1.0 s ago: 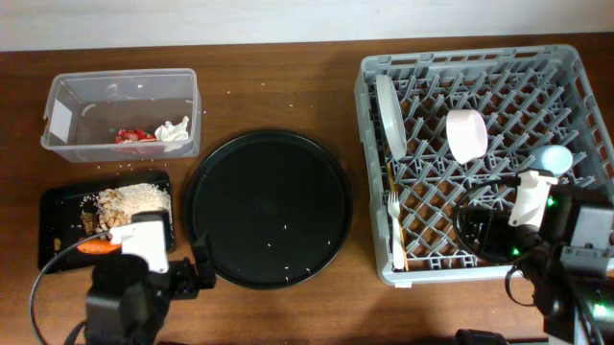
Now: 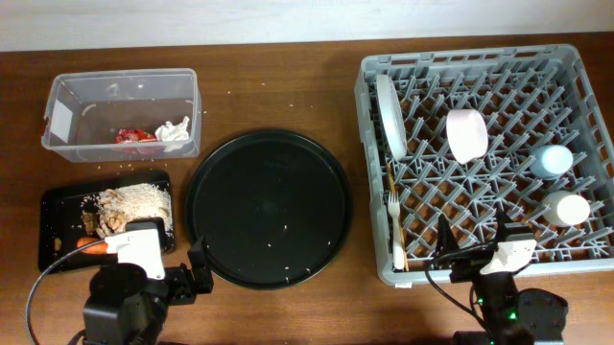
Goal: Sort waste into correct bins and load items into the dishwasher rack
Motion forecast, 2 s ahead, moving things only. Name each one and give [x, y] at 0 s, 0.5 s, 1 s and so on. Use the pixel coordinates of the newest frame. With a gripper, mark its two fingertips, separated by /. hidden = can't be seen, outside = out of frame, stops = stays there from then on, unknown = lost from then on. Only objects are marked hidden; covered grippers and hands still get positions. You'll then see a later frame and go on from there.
robot's left gripper: [145, 245]/[203, 239] [146, 245]/[203, 239] [146, 246]/[203, 240] [160, 218]/[212, 216] [161, 220]/[212, 218]
robot's right gripper: [442, 219]/[495, 214] [433, 209]/[483, 207] stops

